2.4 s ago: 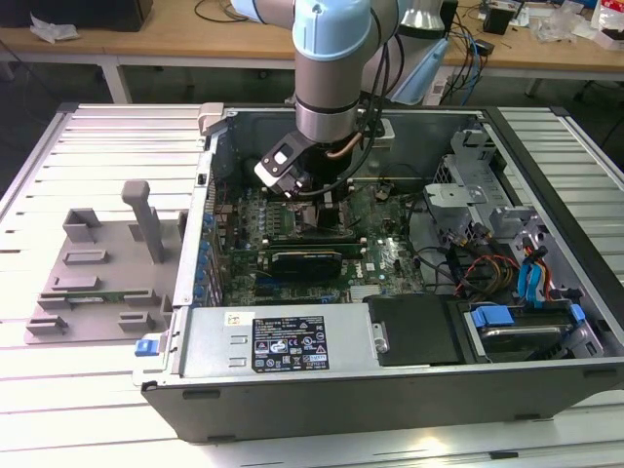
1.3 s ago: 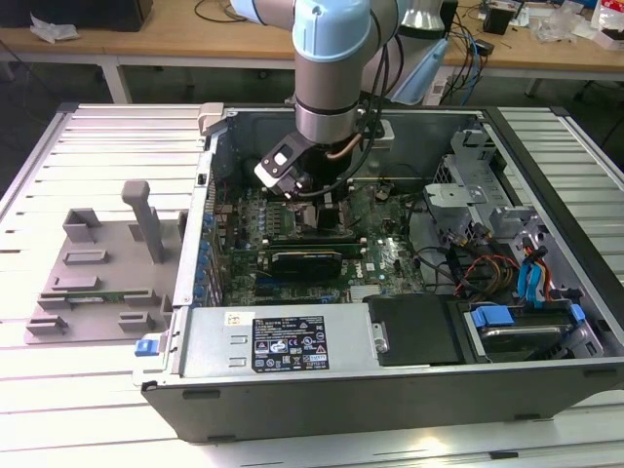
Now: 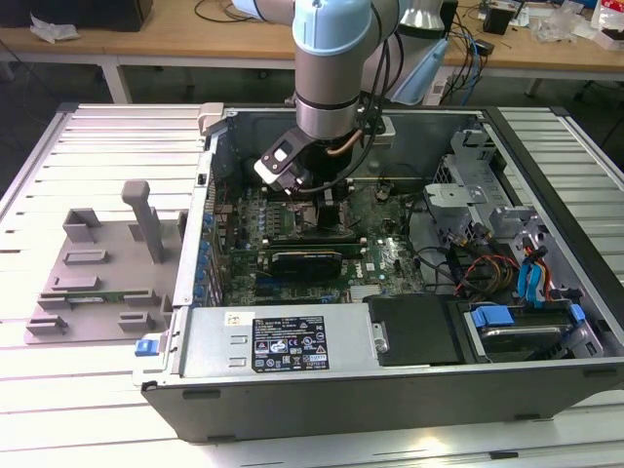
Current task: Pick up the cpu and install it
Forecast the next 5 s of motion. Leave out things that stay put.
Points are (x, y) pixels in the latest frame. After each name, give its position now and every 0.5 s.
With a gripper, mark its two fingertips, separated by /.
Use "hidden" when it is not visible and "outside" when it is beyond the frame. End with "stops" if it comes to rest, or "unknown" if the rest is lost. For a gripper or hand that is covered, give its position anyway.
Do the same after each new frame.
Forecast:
gripper: (323, 230)/(319, 206) (323, 231)/(319, 207) (323, 228)/(319, 205) (322, 222)/(321, 213) (321, 218)/(321, 217) (321, 217)/(321, 217) (321, 218)/(321, 218) (319, 218)/(319, 218) (320, 210)/(320, 210) (320, 205)/(320, 205) (322, 206)/(322, 205)

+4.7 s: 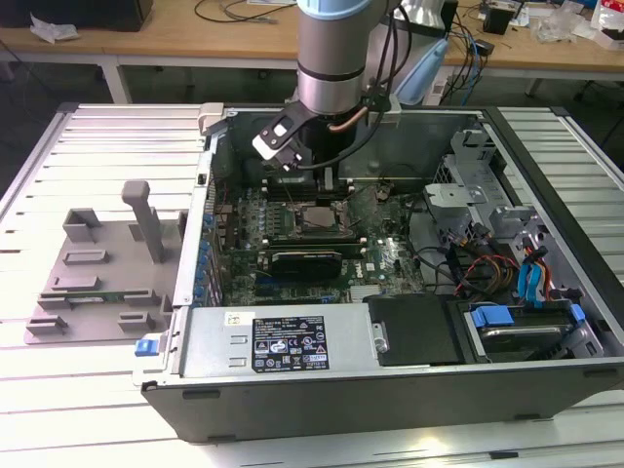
gripper: (321, 205)/(321, 205) (322, 206)/(322, 205) (323, 202)/(323, 202) (323, 201)/(323, 201) (323, 200)/(323, 200) (323, 197)/(323, 197) (332, 197)/(332, 197) (345, 197)/(345, 197) (350, 188)/(350, 188) (358, 188)/(358, 188) (382, 187)/(382, 187)

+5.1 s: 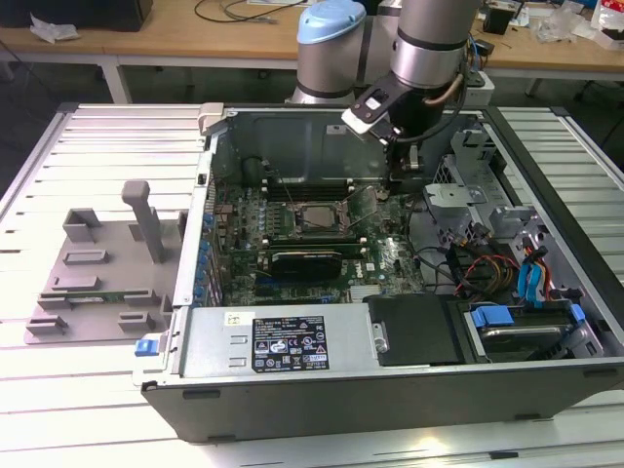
metal CPU socket retention frame: (361, 205) (361, 205) (360, 204) (359, 204) (348, 207) (337, 211) (326, 214) (320, 216) stops
gripper: (387, 187)/(387, 187) (388, 195)/(387, 195) (387, 198)/(387, 197) (380, 198)/(380, 198) (363, 198)/(363, 198) (343, 199)/(343, 199) (340, 199)/(340, 199) (335, 200)/(335, 200) (333, 204)/(332, 203) (326, 204)/(326, 204) (326, 204)/(326, 204)

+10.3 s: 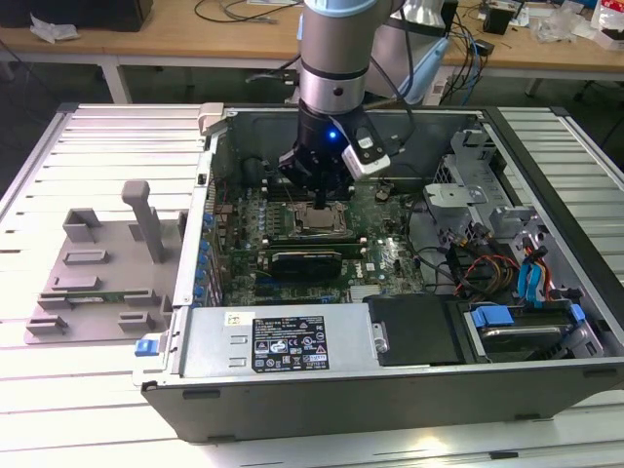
gripper: (319, 206)/(319, 206) (316, 210)/(316, 210) (309, 213)/(309, 213) (306, 217)/(305, 217) (305, 219)/(304, 219) (305, 221)/(304, 221) (303, 220)/(303, 220) stops

